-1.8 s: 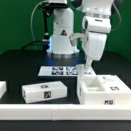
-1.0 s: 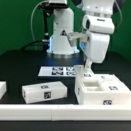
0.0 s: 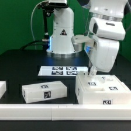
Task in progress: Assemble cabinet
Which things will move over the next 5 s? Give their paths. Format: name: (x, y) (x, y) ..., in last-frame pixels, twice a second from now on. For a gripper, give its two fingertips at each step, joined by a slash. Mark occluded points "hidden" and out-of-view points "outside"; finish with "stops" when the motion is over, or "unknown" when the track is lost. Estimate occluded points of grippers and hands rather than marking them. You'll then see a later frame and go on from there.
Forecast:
white cabinet door panel: (89, 80) (92, 83) (90, 84) stops
gripper: (92, 76)/(91, 75) (95, 80)/(95, 79) (93, 80)/(93, 79) (95, 67)/(92, 62) (87, 66)/(87, 61) (78, 63)/(91, 61) (75, 65)/(96, 65) (78, 70)/(102, 71) (74, 74)/(98, 74) (77, 75)/(101, 76) (76, 82)/(100, 83)

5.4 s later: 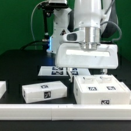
white cabinet door panel: (89, 83) (88, 83) (85, 83) (83, 82) (87, 77) (92, 73) (95, 73) (95, 74) (94, 78) (95, 81) (97, 87)
white cabinet body: (99, 90) (99, 90) (96, 90) (93, 89) (97, 84) (100, 79) (103, 76) (103, 77) (102, 80) (104, 82) (106, 85)
gripper: (74, 83)/(98, 83) (73, 84)/(98, 83) (80, 84)/(90, 84) (82, 84)/(89, 84) (94, 66)/(101, 65) (91, 59)/(98, 58) (94, 55)/(101, 54) (95, 50)/(103, 50) (96, 51)/(104, 51) (100, 53)/(109, 53) (104, 58)/(113, 57)

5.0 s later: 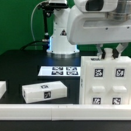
gripper: (104, 58)/(113, 57) (96, 57)/(120, 55) (74, 40)/(108, 38) (69, 39)/(103, 39) (59, 40)/(92, 41) (35, 50)/(66, 53) (28, 56)/(59, 57) (29, 66)/(54, 70) (30, 70)/(44, 76) (35, 81)/(43, 89) (35, 84)/(41, 92)

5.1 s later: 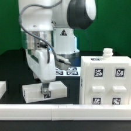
white rectangular cabinet top block: (45, 92) (44, 89) (41, 83) (54, 58) (69, 49) (82, 36) (96, 33) (107, 40) (111, 46) (110, 49) (109, 50)
gripper: (38, 84)/(44, 92) (43, 88)/(50, 97) (42, 85)/(48, 91) (54, 53)/(62, 55) (70, 48)/(81, 50) (84, 32)/(99, 34) (89, 32)/(105, 35) (100, 40)/(119, 44) (104, 47)/(123, 51) (104, 50)/(122, 53) (102, 50)/(119, 54)

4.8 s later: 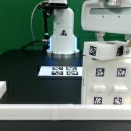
white cabinet door panel: (99, 87) (96, 86) (98, 85) (99, 85) stops
white cabinet body: (107, 84) (105, 84) (107, 83) stops
white rectangular cabinet top block: (110, 50) (106, 50) (109, 50) (110, 50) stops
gripper: (104, 50)/(122, 53) (106, 51)/(116, 54) (113, 51)/(115, 54) (116, 51)/(112, 55) (118, 38)/(125, 41) (110, 38)/outside (105, 39)/outside (102, 36)/outside (99, 37)/(122, 36) (100, 40)/(117, 39) (101, 50)/(120, 47)

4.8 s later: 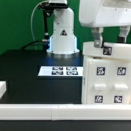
white cabinet door panel: (99, 85) (99, 85) (98, 84) (97, 84) (97, 84) (100, 85) stops
gripper: (101, 47)/(119, 44) (101, 50)/(117, 48) (99, 50)/(120, 50) (99, 48)/(122, 51) (102, 48)/(119, 51) (108, 50)/(116, 52) (112, 50)/(110, 53) (110, 43)/(120, 45) (104, 43)/(128, 44) (99, 39)/outside (100, 39)/(130, 37)

